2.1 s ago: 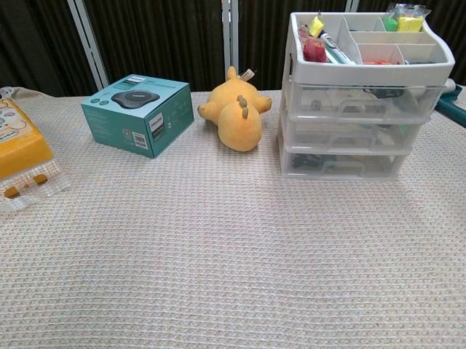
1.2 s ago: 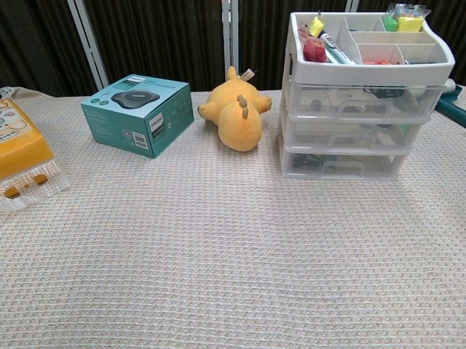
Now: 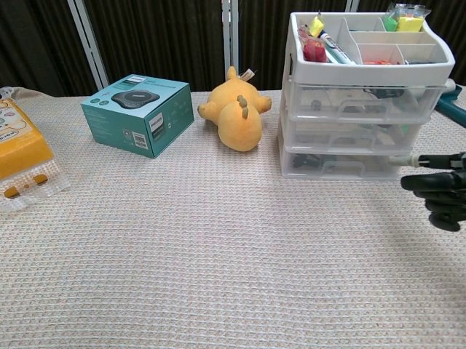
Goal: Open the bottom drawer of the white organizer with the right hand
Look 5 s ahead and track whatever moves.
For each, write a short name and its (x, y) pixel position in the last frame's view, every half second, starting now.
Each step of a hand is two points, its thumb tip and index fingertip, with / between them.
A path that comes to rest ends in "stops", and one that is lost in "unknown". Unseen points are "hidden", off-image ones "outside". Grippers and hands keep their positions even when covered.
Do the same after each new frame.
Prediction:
right robot hand: (402, 182)/(390, 161) (348, 177)/(343, 175) (322, 170)/(321, 175) (322, 165)/(321, 175) (329, 159)/(326, 173) (322, 159)/(317, 171) (333, 160)/(329, 172) (328, 152)/(324, 166) (328, 155)/(324, 168) (331, 160)/(325, 171) (331, 169)/(329, 188)

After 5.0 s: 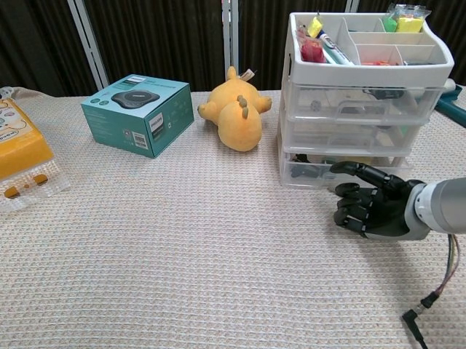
clear plastic bottom drawer: (340, 160) (340, 160) (340, 160) (340, 160) (340, 160) (341, 166) (345, 179) (348, 190) stops
small green case: (329, 168) (329, 168) (329, 168) (329, 168) (329, 168) (331, 174) (334, 188) (334, 198) stops
black binder clip: (304, 167) (304, 167) (304, 167) (304, 167) (304, 167) (305, 174) (306, 189) (306, 199) stops
yellow eraser: (357, 161) (357, 161) (357, 161) (357, 161) (357, 161) (359, 166) (365, 180) (367, 191) stops
small white box: hidden hidden hidden hidden hidden hidden (374, 166) (377, 175) stops
right robot hand: (331, 169)/(329, 188) (342, 172)/(339, 190) (373, 171)/(369, 179) (404, 183)/(396, 156) (391, 194)/(381, 162) (385, 195)/(379, 172) (387, 195)/(383, 189) (390, 210)/(386, 204) (391, 216)/(389, 209) (386, 203)/(375, 177) (389, 182)/(364, 132)

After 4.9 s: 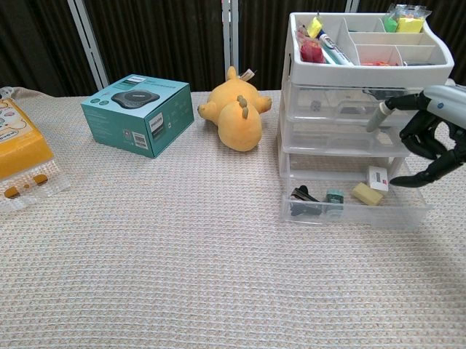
small green case: (334, 201) (334, 201) (334, 201) (334, 201) (334, 201) (334, 201) (335, 202) (340, 204) (342, 206) (339, 205) (337, 196)
right robot hand: (391, 182)/(368, 130) (382, 181)/(349, 137) (373, 183)/(331, 148) (364, 194)/(318, 164) (356, 203)/(310, 180) (352, 208)/(306, 191) (348, 210)/(305, 201) (349, 211)/(318, 205) (349, 213)/(327, 207) (346, 212)/(326, 205) (344, 206)/(326, 192)

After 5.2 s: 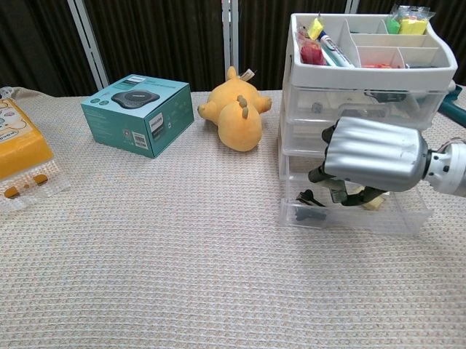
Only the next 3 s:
small green case: (337, 191) (353, 169) (403, 157) (464, 168) (462, 174) (461, 181) (460, 186)
right robot hand: (343, 202)/(327, 185) (358, 180)/(343, 162) (407, 169)/(393, 150) (465, 178)/(453, 159) outside outside outside

